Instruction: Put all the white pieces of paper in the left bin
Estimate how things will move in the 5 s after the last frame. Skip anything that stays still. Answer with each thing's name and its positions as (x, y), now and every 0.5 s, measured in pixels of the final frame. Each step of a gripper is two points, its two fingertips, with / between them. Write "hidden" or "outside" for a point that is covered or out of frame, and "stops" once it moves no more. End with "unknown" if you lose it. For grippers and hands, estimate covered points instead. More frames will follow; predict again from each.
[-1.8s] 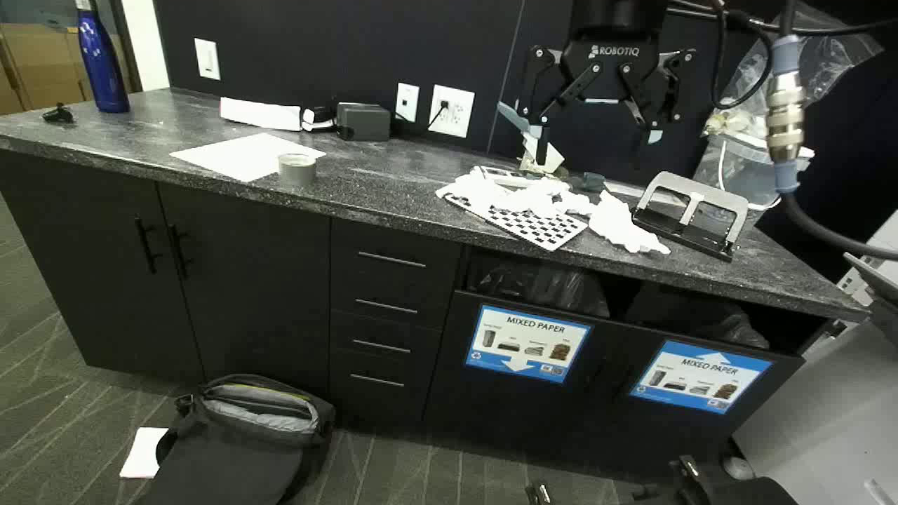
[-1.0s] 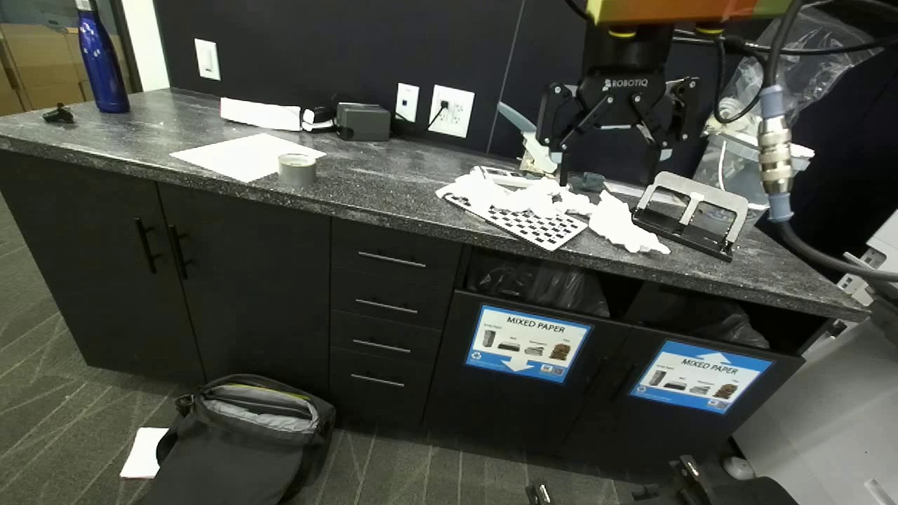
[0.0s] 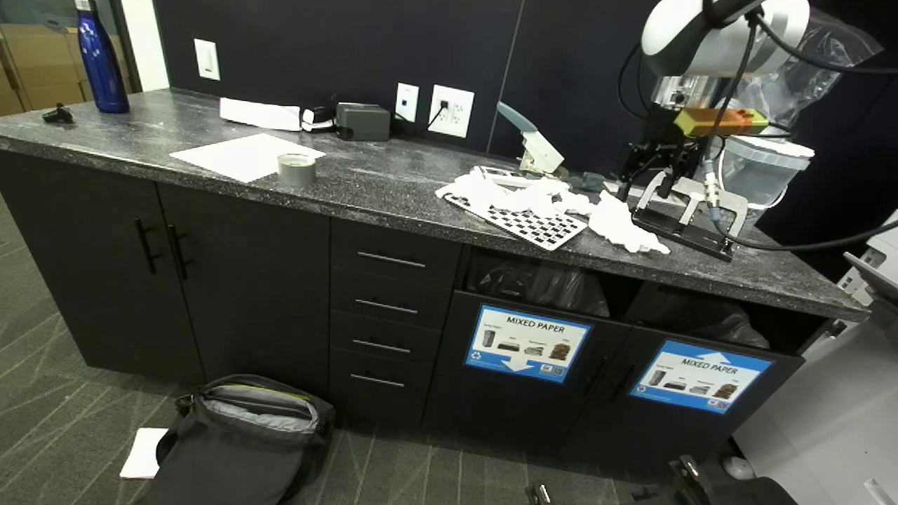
crumpled white paper: (624, 224) (624, 224) (623, 224) (623, 224) (623, 227) (623, 227) (623, 225) (623, 226) (626, 233) (622, 250) (616, 270)
gripper: (662, 196)/(624, 199) (633, 221)/(603, 226) (630, 208)/(600, 213) (634, 206)/(604, 211) (643, 214)/(612, 218) (642, 226)/(612, 227) (632, 238)/(612, 238) (617, 239)/(612, 239) (623, 248)/(617, 247) (619, 263)/(613, 263) (622, 297)/(616, 296)

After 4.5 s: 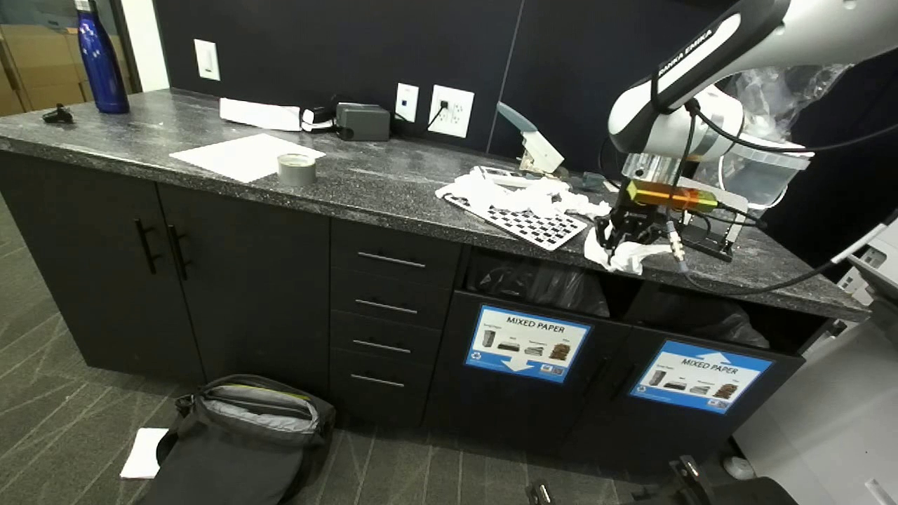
crumpled white paper: (622, 251) (616, 272) (610, 292) (603, 308) (579, 311) (564, 291) (560, 286) (557, 282) hidden hidden hidden
gripper: (618, 265)/(612, 264) (623, 300)/(617, 299) (606, 338)/(601, 338) (594, 318)/(589, 317) (558, 339)/(554, 338) (550, 307)/(547, 305) (555, 287)/(552, 286) (556, 284)/(552, 283) (565, 287)/(544, 280) (570, 294)/(538, 285) (575, 299)/(540, 291)

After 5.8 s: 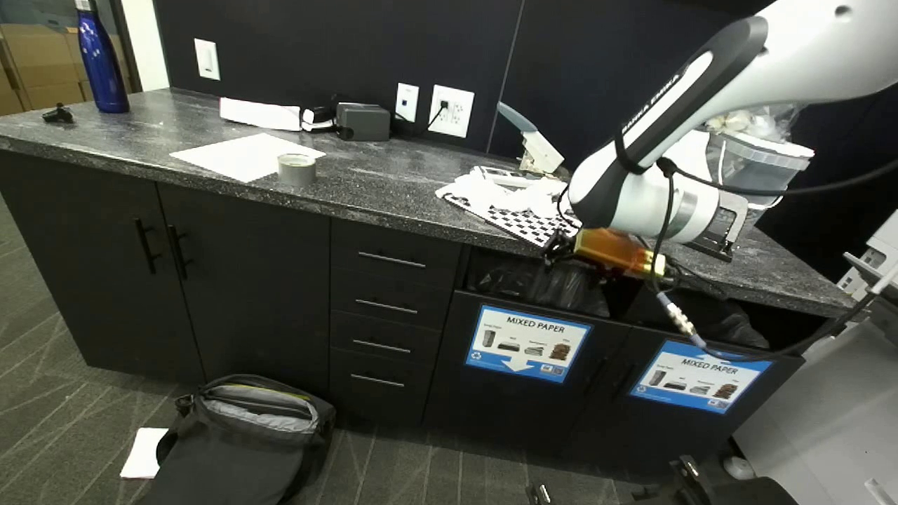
crumpled white paper: (592, 209) (592, 209) (592, 209) (592, 209) (592, 209) (593, 209) (594, 209) (598, 211) (608, 208) (626, 193) (647, 206)
gripper: (588, 285)/(548, 272) (595, 190)/(560, 168) (625, 166)/(595, 145) (626, 195)/(600, 177) (623, 206)/(601, 187) (617, 221)/(597, 203) (613, 224)/(601, 214) (609, 227)/(606, 225) (631, 217)/(626, 216) (640, 200)/(634, 198) (653, 205)/(646, 204)

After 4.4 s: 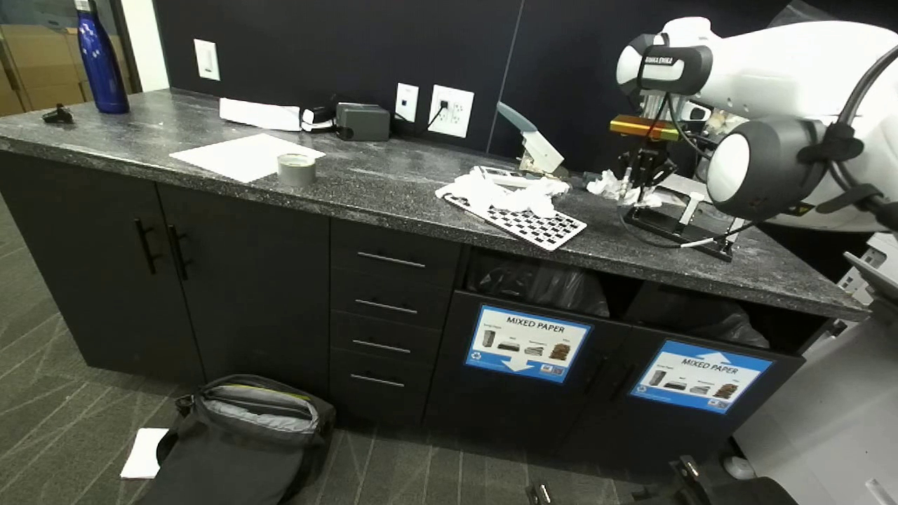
crumpled white paper: (622, 191) (643, 204) (665, 217) (685, 230) (690, 256) (695, 281) (681, 309) (641, 343) (580, 385) (543, 370) (522, 338)
gripper: (641, 200)/(636, 198) (647, 204)/(640, 203) (689, 207)/(682, 206) (716, 253)/(709, 253) (759, 300)/(752, 300) (733, 310)/(728, 310) (701, 317)/(697, 317) (653, 348)/(649, 348) (586, 388)/(581, 389) (542, 355)/(537, 355) (538, 325)/(533, 324)

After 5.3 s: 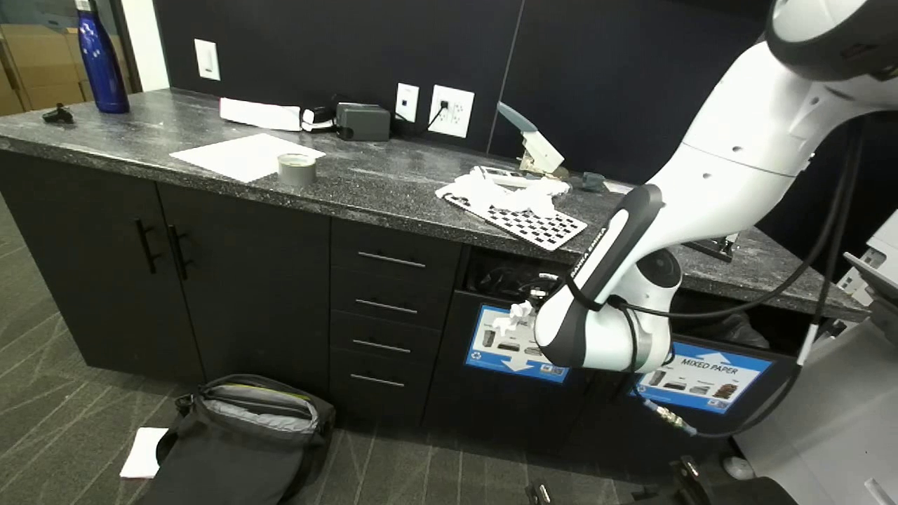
crumpled white paper: (519, 327) (523, 287) (518, 283) (515, 282) hidden hidden hidden hidden hidden hidden hidden
gripper: (539, 310)/(534, 309) (544, 281)/(540, 279) (549, 273)/(545, 271) (555, 276)/(537, 266) (563, 287)/(532, 273) (555, 293)/(521, 281) (568, 308)/(529, 295) (591, 277)/(547, 266) (565, 192)/(524, 177) (568, 196)/(532, 182) (566, 208)/(532, 196)

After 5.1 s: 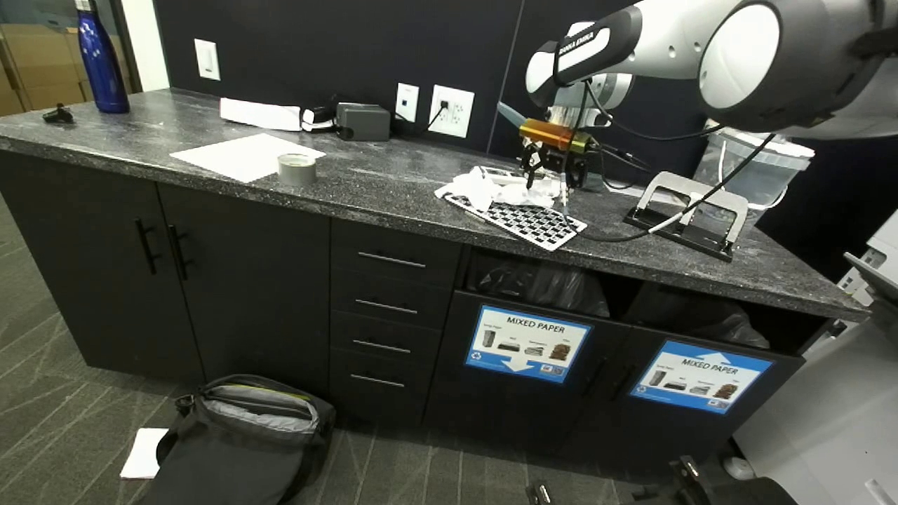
crumpled white paper: (525, 194) (526, 198) (525, 198) (524, 199) (522, 202) (520, 197) (531, 188) (564, 195) (602, 213) (594, 257) (574, 306)
gripper: (565, 200)/(532, 189) (566, 179)/(532, 169) (558, 202)/(525, 192) (554, 207)/(523, 194) (542, 211)/(529, 206) (535, 208)/(528, 206) (545, 190)/(537, 188) (584, 198)/(574, 197) (623, 220)/(612, 219) (611, 267)/(602, 266) (591, 307)/(582, 306)

